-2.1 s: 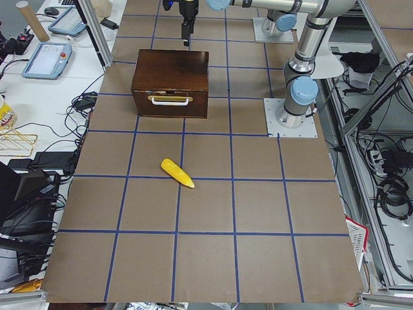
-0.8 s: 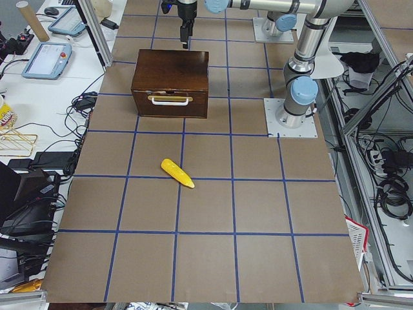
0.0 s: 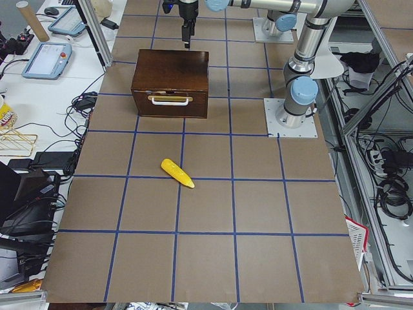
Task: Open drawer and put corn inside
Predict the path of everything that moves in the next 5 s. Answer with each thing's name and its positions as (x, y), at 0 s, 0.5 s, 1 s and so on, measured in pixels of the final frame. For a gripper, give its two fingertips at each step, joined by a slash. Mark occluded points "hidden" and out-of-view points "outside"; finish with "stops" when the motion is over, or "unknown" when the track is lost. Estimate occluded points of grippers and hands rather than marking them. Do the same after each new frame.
robot's left gripper: (188, 49)/(192, 37) (181, 62)/(186, 49) (176, 86)/(180, 71) (171, 105)/(176, 89) (171, 116)/(176, 100) (170, 117)/(174, 100) (170, 119)/(174, 102) stops

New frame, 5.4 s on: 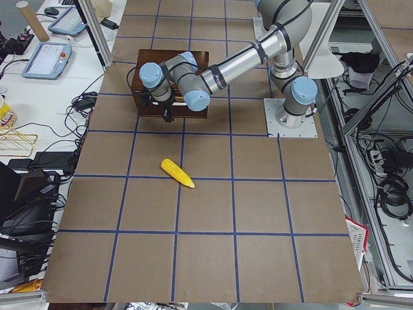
wooden drawer with white handle: (170, 96) (170, 97) (170, 99) (170, 102) (169, 104) (169, 105) (169, 107) stops
robot's left gripper: (172, 120)/(174, 103) (171, 121)/(173, 104) (168, 126)/(171, 109) (169, 131)/(171, 113) (169, 134)/(171, 116) (168, 134)/(170, 117) (168, 137)/(170, 119) (169, 142)/(170, 124) stops

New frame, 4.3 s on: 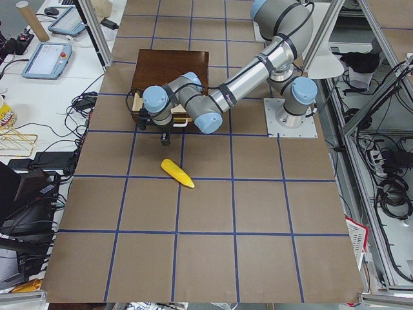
yellow corn cob: (177, 173) (177, 173) (177, 173) (177, 173) (177, 173) (177, 173) (177, 174) (176, 174) (175, 175) (170, 173) (164, 154)
robot's left gripper: (168, 143)/(170, 125) (168, 142)/(170, 124) (168, 146)/(172, 128) (170, 163)/(180, 147) (170, 173)/(183, 159) (169, 178)/(183, 166) (170, 180)/(185, 168) (172, 179)/(182, 171) (173, 178)/(178, 174) (170, 175)/(173, 172) (163, 160)/(167, 157)

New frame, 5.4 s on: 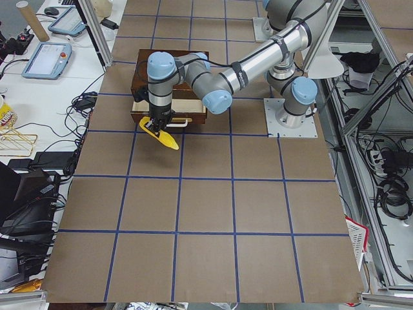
yellow corn cob: (159, 134) (159, 113) (161, 99) (166, 99) (170, 100) (173, 101) (175, 103) (176, 105) stops
robot's left gripper: (158, 138)/(162, 136) (157, 111)/(160, 108) (161, 101)/(163, 97) (167, 101)/(168, 98) (173, 104)/(173, 100) (174, 105)/(175, 99) (173, 106)/(176, 92) (172, 103)/(176, 89) (173, 92)/(177, 78) (176, 68)/(180, 55) (186, 50)/(191, 38)

